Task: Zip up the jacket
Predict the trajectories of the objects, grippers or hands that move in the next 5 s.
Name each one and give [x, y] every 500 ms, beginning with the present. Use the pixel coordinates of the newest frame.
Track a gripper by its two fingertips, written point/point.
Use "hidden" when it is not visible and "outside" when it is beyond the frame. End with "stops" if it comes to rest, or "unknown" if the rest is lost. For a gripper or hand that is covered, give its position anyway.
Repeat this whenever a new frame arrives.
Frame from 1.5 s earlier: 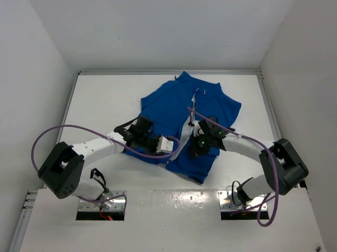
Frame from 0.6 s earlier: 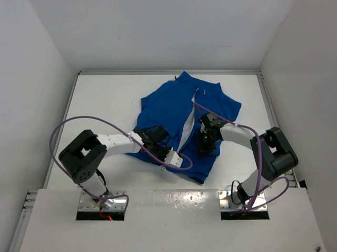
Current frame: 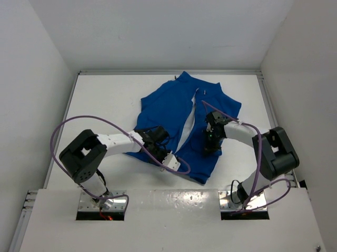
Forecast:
robot's left gripper: [164, 164]/[163, 166] [167, 146]/[165, 153] [146, 118]/[152, 124] [145, 118]/[151, 121] [141, 115]/[149, 118] [140, 115]/[147, 117] [140, 116]/[147, 117] [139, 116]/[146, 117] [139, 116]/[146, 117] [138, 116]/[145, 117] [143, 120]/[149, 122]
robot's right gripper: [204, 154]/[204, 154] [199, 143]/[199, 143] [182, 165]/[182, 161] [174, 177]/[172, 174] [170, 180]/[165, 175] [167, 175]/[161, 170] [167, 173]/[162, 169] [167, 172]/[162, 168] [167, 172]/[164, 170] [167, 169]/[165, 168] [172, 167]/[171, 165]

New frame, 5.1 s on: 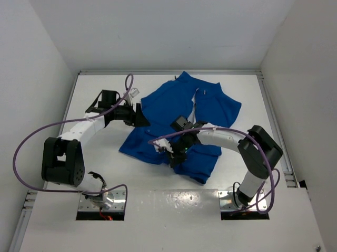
metal zipper pull: hidden hidden [168, 157] [168, 154] [168, 153] [169, 153] [170, 152] [170, 152] [170, 152] [170, 152] [172, 149]
robot's left gripper: [144, 122]/[150, 124] [144, 128]/[149, 132] [143, 141]/[145, 150] [150, 153]/[149, 164] [164, 159]/[163, 165] [166, 157]/[166, 163] [166, 154]/[167, 159] [167, 154]/[168, 158] [167, 151]/[168, 157] [168, 154]/[168, 154] [166, 154]/[166, 154]
robot's right gripper: [171, 166]/[170, 164] [166, 158]/[166, 157] [167, 154]/[167, 153] [167, 151]/[167, 151] [167, 151]/[167, 151] [167, 149]/[168, 149] [167, 149]/[168, 149] [167, 149]/[167, 149] [167, 149]/[167, 149] [167, 149]/[167, 149] [169, 147]/[170, 147]

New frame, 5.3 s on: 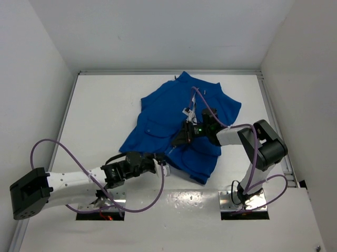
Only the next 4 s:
blue jacket: [183, 127] [183, 127] [181, 128] [180, 129] [180, 130] [180, 132] stops
metal zipper pull: [174, 146] [182, 132] [188, 116] [194, 102] [201, 92] [208, 91] [206, 95] stops
robot's left gripper: [165, 154]/[165, 154] [164, 156]/[164, 156] [160, 158]/[160, 158] [157, 161]/[157, 161] [154, 164]/[154, 164] [151, 164]/[151, 164] [149, 156]/[150, 168] [148, 113]/[161, 130] [122, 105]/[140, 110]
robot's right gripper: [171, 143]/[172, 143] [179, 129]/[180, 129] [186, 113]/[186, 112] [193, 99]/[194, 99] [200, 88]/[201, 87] [210, 87]/[211, 87] [215, 82]/[224, 80] [224, 81]/[238, 76] [232, 136]/[247, 135]

